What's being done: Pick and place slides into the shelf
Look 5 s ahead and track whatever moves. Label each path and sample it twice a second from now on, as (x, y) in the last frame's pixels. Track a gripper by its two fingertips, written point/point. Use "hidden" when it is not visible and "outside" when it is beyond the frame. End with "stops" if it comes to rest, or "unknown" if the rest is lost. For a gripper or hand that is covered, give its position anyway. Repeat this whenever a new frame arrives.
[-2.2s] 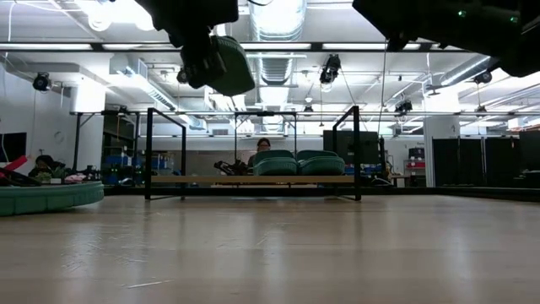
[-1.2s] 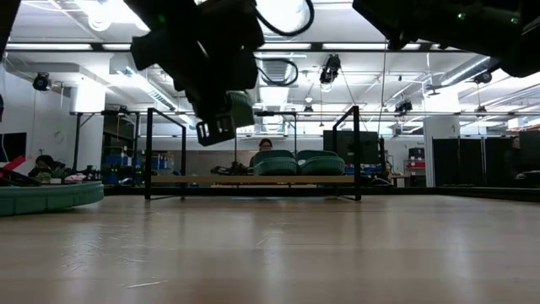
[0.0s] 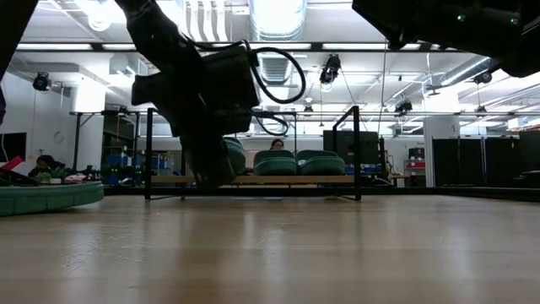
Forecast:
green slide sandal: (219, 157) (223, 158) (229, 156) (234, 155) (237, 159) (239, 161) stops
green slide sandal: (275, 163) (275, 163) (280, 163) (283, 163) (285, 163) stops
robot's left gripper: (219, 158)/(220, 159) (227, 162)/(228, 163) (234, 159)/(235, 161) (237, 154)/(237, 155) (241, 161)/(242, 165) (244, 167)/(249, 180) (246, 158)/(252, 171) (240, 141)/(243, 148) (214, 137)/(207, 134) (114, 152)/(99, 143) (46, 142)/(25, 120)

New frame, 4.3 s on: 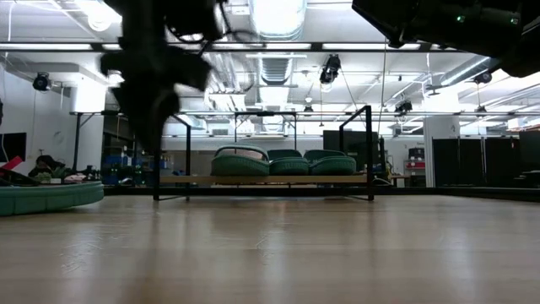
green slide sandal: (30, 198) (30, 198) (30, 198) (30, 198) (29, 195) (27, 176) (42, 148) (99, 103) (186, 51) (239, 18) (254, 17)
robot's left gripper: (159, 151)/(149, 146) (69, 140)/(49, 117) outside outside outside outside outside (73, 59)/(73, 59) (186, 16)/(186, 16) outside outside
robot's right gripper: (353, 2)/(353, 4) (353, 2)/(353, 5) (353, 2)/(352, 5) (353, 2)/(352, 5) (353, 2)/(352, 5) (353, 2)/(352, 5) (353, 2)/(353, 4) outside (321, 3)/(313, 8) (284, 27)/(286, 32) (283, 36)/(289, 41)

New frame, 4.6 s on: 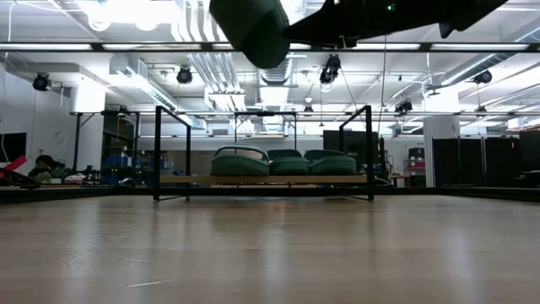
green slide sandal: (248, 13) (255, 18) (263, 24) (268, 28) (267, 31) (265, 32) (259, 11) (273, 1) stops
robot's left gripper: outside outside outside outside outside outside outside outside outside/(194, 11) outside/(211, 2) outside
robot's right gripper: (283, 33)/(286, 37) (283, 39)/(289, 44) (285, 45)/(290, 48) (287, 53)/(290, 53) (289, 55)/(290, 55) (289, 55)/(290, 55) (283, 40)/(283, 41) outside outside outside outside

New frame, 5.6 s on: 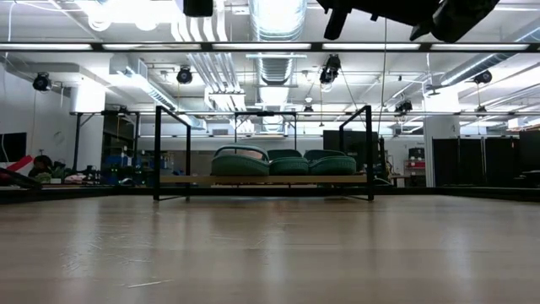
green slide sandal: hidden hidden hidden hidden hidden hidden hidden (256, 12) (229, 37) (214, 77) (204, 108)
robot's left gripper: outside outside outside outside outside outside outside outside (219, 14)/(219, 16) (205, 57)/(206, 58) (197, 89)/(197, 91)
robot's right gripper: outside outside outside outside outside outside outside/(290, 1) outside outside (298, 21)/(297, 33) (299, 23)/(297, 34)

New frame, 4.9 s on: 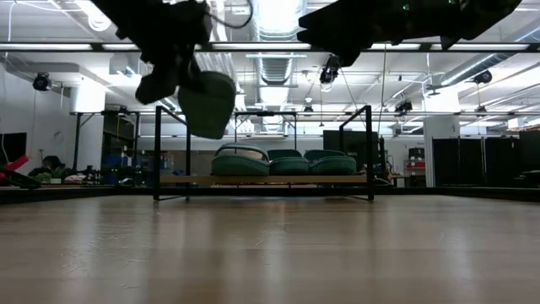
green slide sandal: (207, 105) (192, 120) (190, 134) (188, 147) (186, 157) stops
robot's left gripper: (203, 84)/(203, 86) (187, 103)/(187, 105) (182, 123)/(181, 125) (175, 136)/(174, 138) (178, 153)/(175, 161) (178, 157)/(172, 176) (185, 135)/(177, 150) (197, 45)/(184, 34) (217, 8)/(217, 8) outside (120, 15)/(119, 14)

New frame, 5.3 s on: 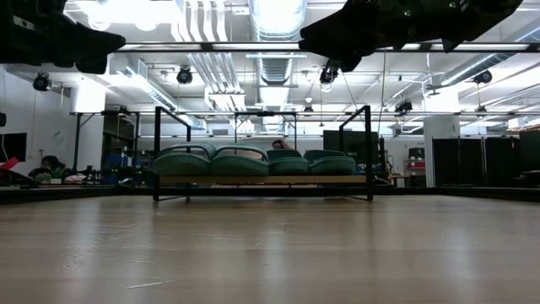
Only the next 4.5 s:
robot's left gripper: (122, 43)/(121, 43) (129, 74)/(128, 73) (131, 80)/(131, 79) (132, 85)/(131, 85) (133, 87)/(133, 87) (135, 92)/(134, 92) (130, 81)/(129, 80) (124, 75)/(123, 75) stops
robot's right gripper: (300, 34)/(299, 43) (301, 36)/(299, 45) (287, 51)/(286, 59) (331, 44)/(331, 44) (416, 41)/(416, 41) (427, 63)/(427, 63) (429, 78)/(429, 78) stops

